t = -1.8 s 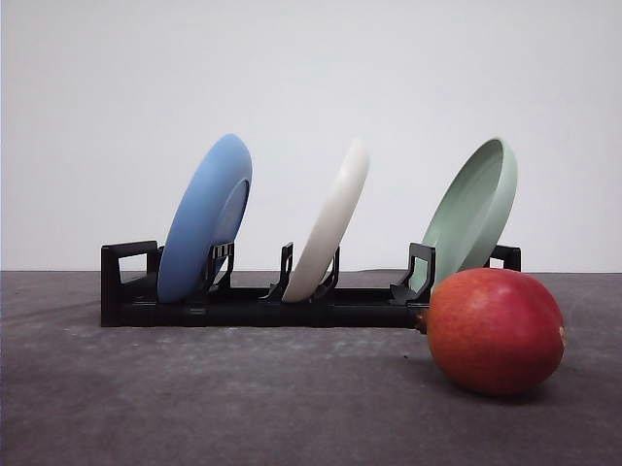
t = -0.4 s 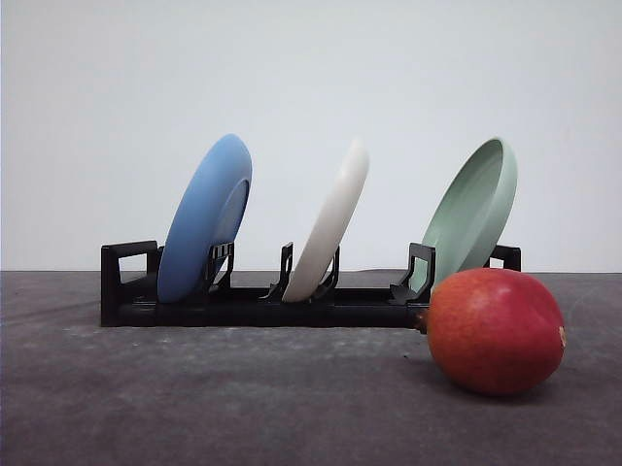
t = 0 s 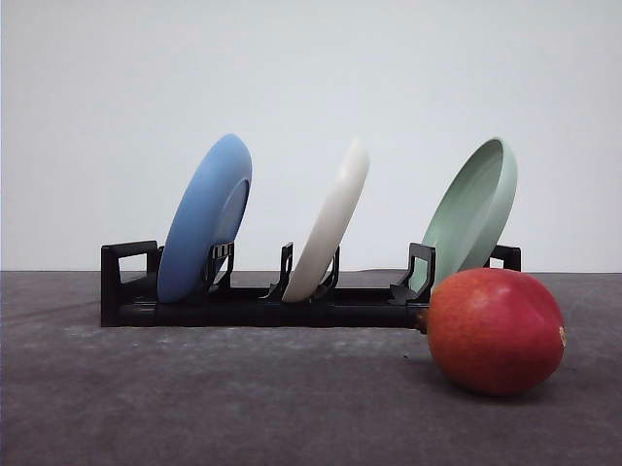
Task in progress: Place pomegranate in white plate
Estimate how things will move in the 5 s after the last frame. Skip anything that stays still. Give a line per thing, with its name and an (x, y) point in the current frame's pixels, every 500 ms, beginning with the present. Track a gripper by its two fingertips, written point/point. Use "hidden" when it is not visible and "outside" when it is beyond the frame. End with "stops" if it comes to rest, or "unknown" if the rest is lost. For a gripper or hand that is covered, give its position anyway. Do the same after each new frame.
white plate: (328, 221) (328, 221) (328, 221) (328, 221) (328, 221) (328, 221) (328, 221) (324, 217) (327, 183) (311, 111) (273, 81)
robot's left gripper: outside outside (12, 37)/(43, 21) (99, 15)/outside (265, 83)/(296, 72) (350, 164)/(384, 160) (366, 198)/(382, 198) (367, 195)/(368, 195) (364, 136)/(365, 136) (345, 53)/(347, 52) outside

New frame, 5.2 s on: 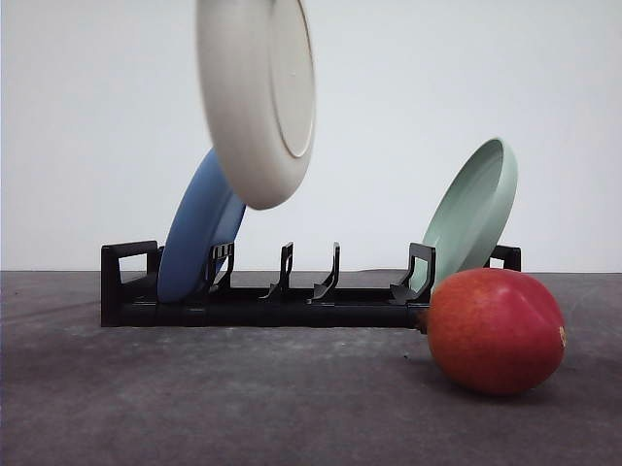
white plate: (257, 78) (229, 130) (234, 243) (244, 310) (257, 320) (248, 356) (247, 368) stops
robot's left gripper: outside (253, 89)/(253, 89) (216, 277)/(215, 278) (225, 351)/(224, 352) (240, 329)/(224, 370) (236, 293)/(212, 356) (216, 191)/(245, 170) (87, 93)/(125, 72) (2, 79)/(46, 59) outside/(31, 73) outside/(22, 80)
robot's right gripper: outside outside outside outside outside outside outside outside (586, 97)/outside (471, 202)/(547, 236) (422, 284)/(504, 302)

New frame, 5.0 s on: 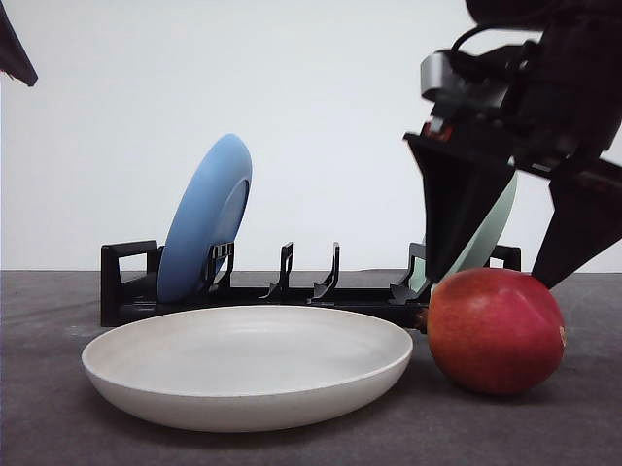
red pomegranate: (495, 331) (497, 331) (512, 277) (398, 289) (276, 302) (273, 318) (266, 317) stops
robot's left gripper: outside/(22, 80) outside/(22, 79) outside/(22, 79) outside/(22, 79) outside/(22, 79) outside/(23, 79) outside/(22, 79) outside/(21, 80) outside/(21, 80) outside outside
robot's right gripper: (422, 284)/(504, 302) (437, 348)/(501, 356) (452, 298)/(512, 306) (284, 275)/(344, 285) (212, 313)/(277, 318) (200, 331)/(284, 335) (203, 192)/(276, 213) (342, 111)/(402, 143) (525, 178)/(596, 203) (586, 199)/(588, 200) (586, 199)/(587, 200)

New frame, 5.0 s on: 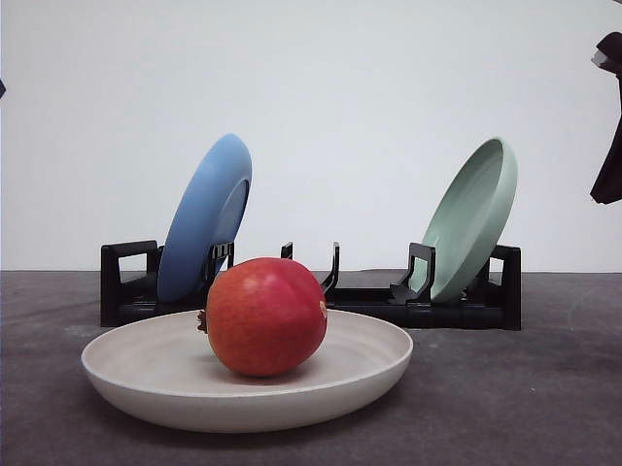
robot's right gripper: (586, 199)/(587, 200) (586, 199)/(587, 200) (586, 199)/(587, 200) (586, 199)/(587, 200) (586, 199)/(587, 200) (598, 179)/(600, 179) outside outside stops

